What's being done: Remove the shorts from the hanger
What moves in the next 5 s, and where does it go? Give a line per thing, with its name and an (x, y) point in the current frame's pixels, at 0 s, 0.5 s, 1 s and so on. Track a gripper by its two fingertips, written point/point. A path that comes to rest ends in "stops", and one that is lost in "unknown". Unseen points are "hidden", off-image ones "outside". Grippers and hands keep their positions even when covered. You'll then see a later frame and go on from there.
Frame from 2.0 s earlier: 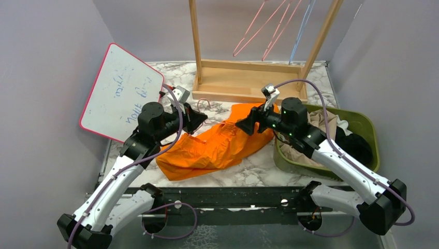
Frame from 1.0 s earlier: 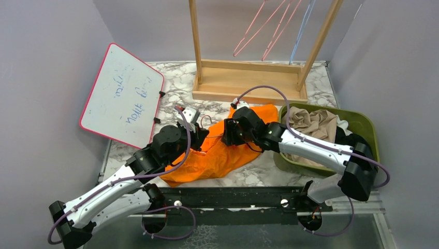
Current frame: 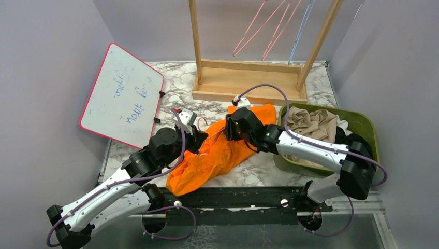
pink wire hanger: (214, 137) (213, 137) (213, 137) (213, 136) (211, 135) (215, 133) (225, 131) stops
robot's left gripper: (207, 134)/(207, 134) (208, 136)/(209, 136) (209, 139)/(209, 139) (207, 139)/(207, 139) (203, 139)/(203, 139) (208, 126)/(208, 126) (223, 130)/(223, 130) stops
robot's right gripper: (224, 130)/(232, 129) (222, 129)/(233, 127) (219, 130)/(222, 129) (226, 118)/(226, 118) (231, 120)/(231, 120) (231, 125)/(237, 123) (230, 142)/(234, 132) (220, 146)/(221, 133) (221, 144)/(223, 133) (220, 138)/(223, 126) (216, 135)/(217, 131)

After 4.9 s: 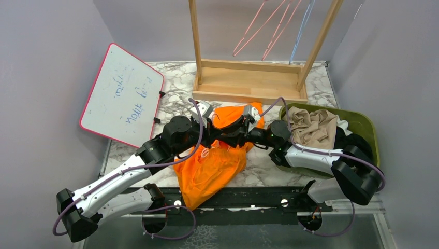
pink wire hanger: (224, 133) (224, 133) (228, 134) (229, 136) (230, 136) (234, 117) (239, 111) (241, 123) (238, 138) (233, 145) (229, 136)
robot's left gripper: (222, 131)/(222, 131) (222, 131)/(222, 131) (218, 126)/(224, 129) (194, 138)/(212, 141) (198, 149)/(199, 149) (182, 135)/(182, 135) (177, 143)/(177, 143) (179, 131)/(179, 131) (196, 137)/(205, 138) (192, 135)/(206, 139) (204, 149)/(212, 157)
robot's right gripper: (216, 136)/(217, 130) (216, 135)/(217, 132) (218, 133)/(218, 131) (220, 126)/(221, 125) (222, 125)/(223, 124) (231, 102)/(232, 101) (235, 97)/(237, 96) (243, 108)/(245, 106) (239, 127)/(240, 125) (234, 132)/(235, 130) (227, 122)/(228, 121)

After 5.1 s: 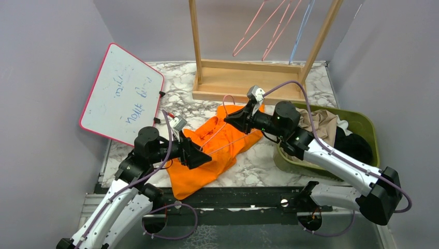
pink wire hanger: (228, 134) (225, 133) (222, 130) (213, 118) (213, 118) (215, 118) (217, 115) (217, 115) (208, 94) (215, 71) (223, 47)
robot's left gripper: (204, 149)/(212, 157) (204, 154)/(208, 157) (203, 153)/(203, 153) (201, 143)/(201, 143) (203, 145)/(203, 145) (201, 146)/(204, 148) (202, 151)/(205, 153) (200, 153)/(200, 153) (196, 135)/(196, 135) (199, 103)/(199, 103) (209, 67)/(209, 67)
robot's right gripper: (224, 119)/(225, 117) (221, 118)/(221, 116) (220, 120)/(223, 115) (212, 128)/(218, 125) (198, 127)/(201, 127) (198, 124)/(199, 124) (203, 120)/(203, 120) (202, 121)/(203, 122) (215, 128)/(219, 128) (239, 138)/(245, 138) (242, 138)/(248, 138)

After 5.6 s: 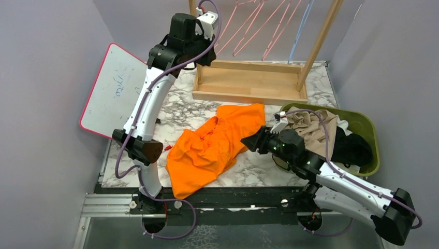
pink wire hanger: (233, 19) (228, 16) (230, 15) (230, 16) (226, 17) stops
robot's left gripper: (215, 56)/(215, 56) (215, 49)/(215, 49) (218, 46)/(218, 46) (219, 47)/(221, 47) (206, 59)/(220, 63) (178, 86)/(199, 90) (170, 123)/(190, 121) (172, 148)/(188, 141) (198, 158)/(204, 156) (212, 159)/(222, 160) (182, 144)/(200, 141)
robot's right gripper: (242, 139)/(249, 139) (244, 140)/(251, 140) (245, 140)/(251, 140) (245, 141)/(252, 142) (244, 142)/(251, 142) (238, 146)/(247, 146) (228, 145)/(240, 145) (218, 158)/(227, 158) (212, 149)/(222, 149) (216, 139)/(230, 137) (208, 135)/(226, 132)

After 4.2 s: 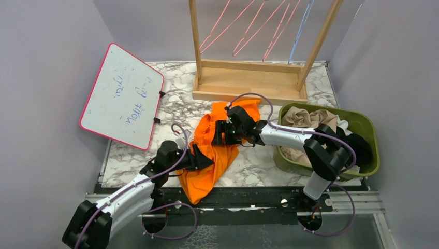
orange shorts: (215, 147) (215, 147) (215, 148) (215, 149) (217, 148) (223, 151) (235, 150) (259, 136) (292, 121) (299, 116) (336, 107)
robot's left gripper: (207, 162)/(214, 162) (200, 149)/(214, 149) (173, 146)/(193, 141) (159, 148)/(175, 138) (157, 148)/(172, 138) (159, 148)/(174, 139) (161, 149)/(177, 140) stops
robot's right gripper: (213, 143)/(225, 142) (217, 137)/(232, 136) (204, 132)/(222, 129) (195, 138)/(214, 133) (207, 146)/(219, 143) (215, 145)/(215, 145) (228, 136)/(229, 135) (266, 120)/(267, 120) (308, 102)/(309, 103) (315, 97)/(317, 97) (361, 92)/(362, 93)

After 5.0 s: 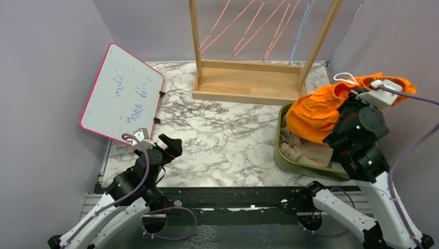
orange shorts: (336, 107) (326, 122) (326, 129) (325, 134) (324, 136) (324, 136) (324, 134) (324, 136) stops
robot's left gripper: (163, 148)/(180, 140) (164, 148)/(180, 140) (164, 148)/(181, 140) (165, 148)/(182, 141) (165, 148)/(181, 141) (165, 148)/(182, 141) (165, 147)/(184, 140) (164, 140)/(185, 136) (153, 127)/(174, 122) (147, 122)/(168, 115) (127, 98)/(151, 91)
robot's right gripper: (360, 92)/(362, 92) (317, 107)/(318, 107) (341, 112)/(342, 113) (310, 133)/(311, 134) (309, 125)/(320, 136) (311, 106)/(326, 117) (291, 128)/(304, 139) (299, 111)/(313, 120) (280, 114)/(295, 114) (285, 107)/(302, 106) (286, 90)/(307, 92)

